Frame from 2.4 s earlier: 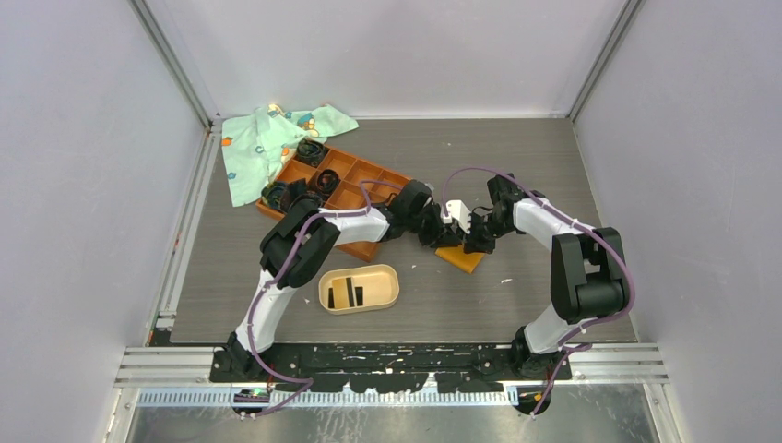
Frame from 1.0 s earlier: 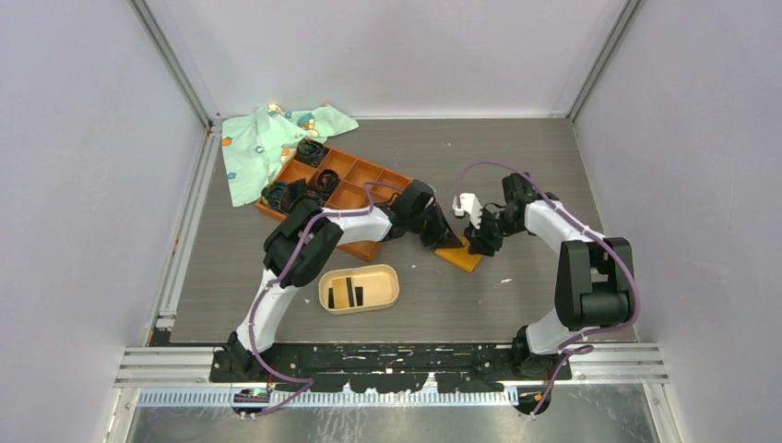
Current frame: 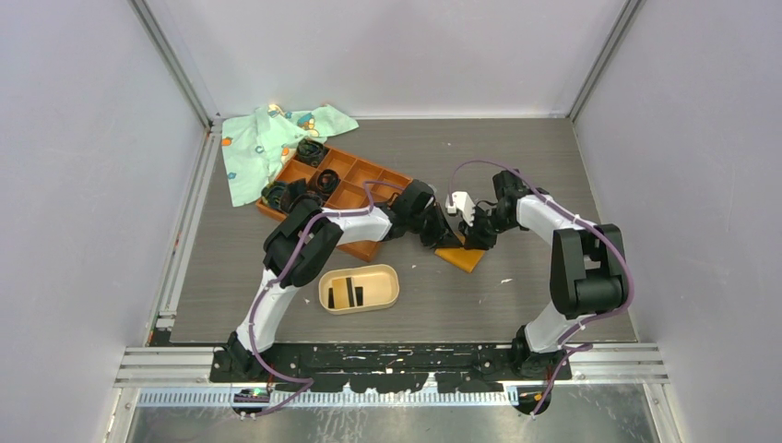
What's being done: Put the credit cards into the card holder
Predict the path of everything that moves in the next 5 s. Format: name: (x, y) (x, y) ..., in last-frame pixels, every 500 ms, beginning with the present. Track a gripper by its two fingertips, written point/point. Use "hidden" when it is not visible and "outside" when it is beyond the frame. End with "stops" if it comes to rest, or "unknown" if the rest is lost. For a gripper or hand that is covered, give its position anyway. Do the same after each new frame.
robot's left gripper: (461, 247)/(461, 246) (460, 247)/(461, 246) (460, 247)/(461, 246) (460, 247)/(460, 246) (457, 246)/(461, 243) (450, 245)/(452, 243) (440, 245)/(441, 244) (440, 245)/(441, 244) (439, 246)/(440, 245) (436, 246)/(437, 246) (432, 246)/(433, 245)

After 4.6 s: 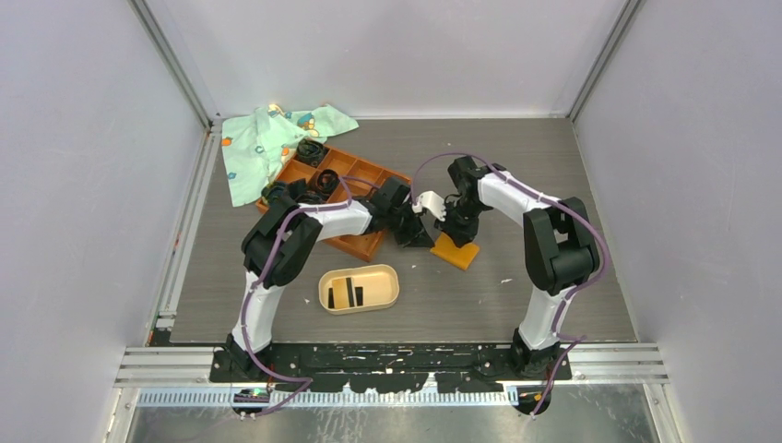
robot's right gripper: (458, 247)/(458, 245) (457, 247)/(458, 243) (458, 239)/(461, 232) (458, 240)/(459, 239) (452, 243)/(453, 242) (451, 247)/(455, 238) (460, 252)/(459, 232) (458, 251)/(457, 235) (460, 247)/(460, 241) (459, 249)/(459, 245) (467, 261)/(478, 232)

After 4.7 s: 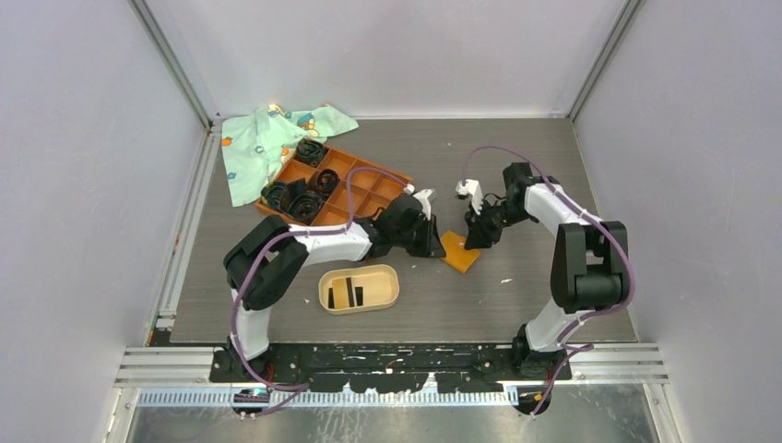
orange card holder: (456, 252) (456, 252) (456, 252) (456, 252) (455, 253) (454, 254) (454, 255) (451, 260) (449, 266) stops
robot's left gripper: (443, 252)/(445, 253) (435, 253)/(436, 253) (435, 243)/(437, 244) (428, 227)/(430, 227) (434, 238)/(436, 239) (437, 242)/(439, 243) (439, 243)/(441, 244) (438, 244)/(440, 244) (439, 244)/(441, 245) (431, 239)/(438, 243) (424, 232)/(435, 237)
robot's right gripper: (465, 247)/(466, 242) (464, 256)/(475, 228) (459, 253)/(470, 233) (455, 245)/(461, 233) (456, 246)/(461, 236) (457, 249)/(460, 243) (459, 247)/(460, 245) (454, 256)/(454, 254) stops

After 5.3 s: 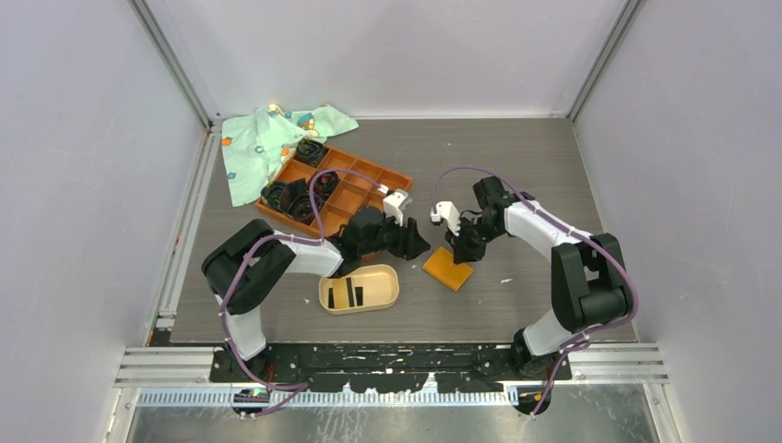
orange card holder: (448, 268) (448, 269) (448, 269) (448, 269) (448, 269) (448, 269) (451, 268) (459, 268) (465, 271) stops
robot's left gripper: (417, 237)/(429, 244) (427, 248)/(433, 253) (429, 254)/(434, 258) (422, 256)/(427, 260) (424, 255)/(429, 258) (424, 255)/(429, 258) (429, 256)/(433, 260) (438, 259)/(443, 262) (445, 261)/(448, 264) (451, 261)/(454, 263) (458, 264)/(460, 265)
robot's right gripper: (455, 261)/(455, 259) (458, 258)/(459, 256) (457, 256)/(462, 241) (455, 270)/(457, 252) (455, 262)/(456, 249) (459, 257)/(460, 251) (465, 247)/(465, 247) (466, 249)/(466, 249) (468, 259)/(468, 259) (471, 262)/(471, 262) (473, 267)/(473, 267)

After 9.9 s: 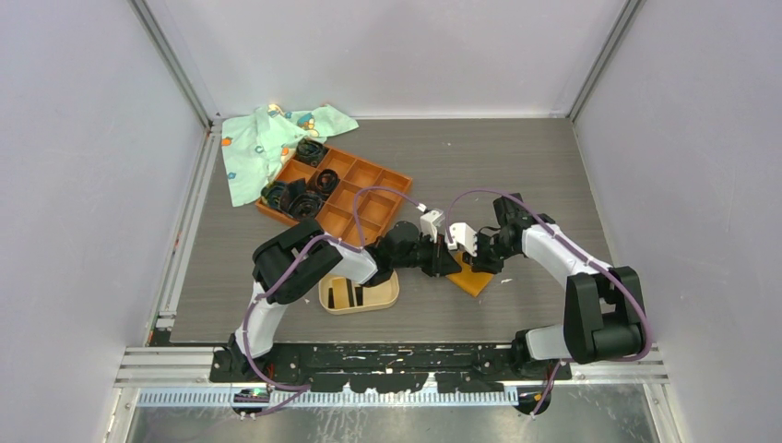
robot's left gripper: (460, 268)/(462, 269) (460, 268)/(462, 269) (460, 268)/(461, 269) (460, 268)/(461, 269) (460, 268)/(461, 269) (460, 268)/(461, 269) (461, 268)/(461, 269) (461, 268)/(461, 269) (461, 268)/(462, 269) (461, 268)/(462, 269) (440, 254)/(445, 257)
robot's right gripper: (473, 270)/(474, 264) (474, 268)/(475, 265) (475, 267)/(475, 267) (474, 265)/(474, 265) (472, 268)/(472, 268) (472, 269)/(472, 269) (470, 269)/(470, 269) (471, 269)/(471, 269) (471, 272)/(471, 272) (471, 271)/(470, 268) (483, 269)/(489, 240)

